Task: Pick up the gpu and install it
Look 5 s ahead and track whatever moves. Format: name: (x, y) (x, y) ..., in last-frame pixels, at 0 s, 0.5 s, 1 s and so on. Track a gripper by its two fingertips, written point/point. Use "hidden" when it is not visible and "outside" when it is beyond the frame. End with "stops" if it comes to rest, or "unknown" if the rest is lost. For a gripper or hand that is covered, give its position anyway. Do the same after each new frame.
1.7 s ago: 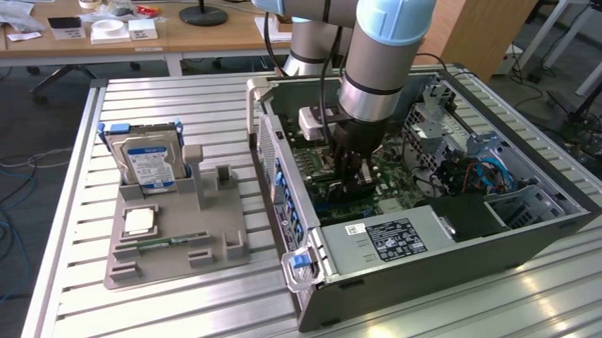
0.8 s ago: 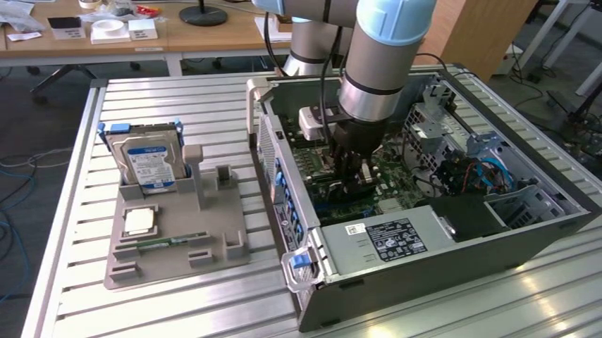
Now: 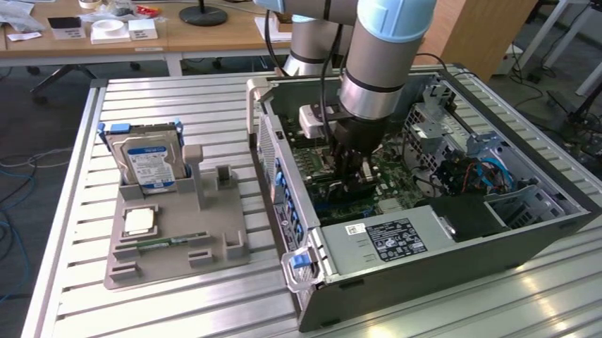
gripper: (338, 179)/(344, 192) (339, 175)/(345, 189) (340, 171)/(347, 184) (342, 166)/(348, 180) (343, 161)/(350, 174) (345, 155)/(352, 169) (346, 150)/(353, 164) (348, 146)/(355, 160) stops

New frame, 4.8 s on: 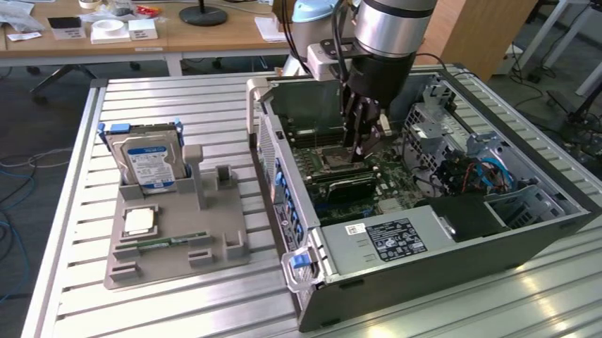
gripper: (348, 146)/(355, 159) (348, 145)/(355, 159) (348, 147)/(354, 158) (351, 152)/(352, 154) (351, 152)/(351, 153) (351, 152)/(351, 153) (351, 152)/(351, 153) (350, 155)/(350, 155) (349, 159)/(349, 159) stops

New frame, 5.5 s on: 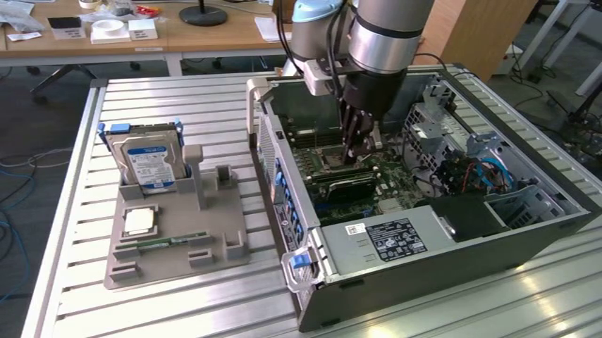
gripper: (347, 160)/(347, 161) (346, 163)/(346, 163) (345, 165)/(345, 165) (347, 165)/(347, 165) (346, 168)/(346, 169) (346, 170)/(346, 170) stops

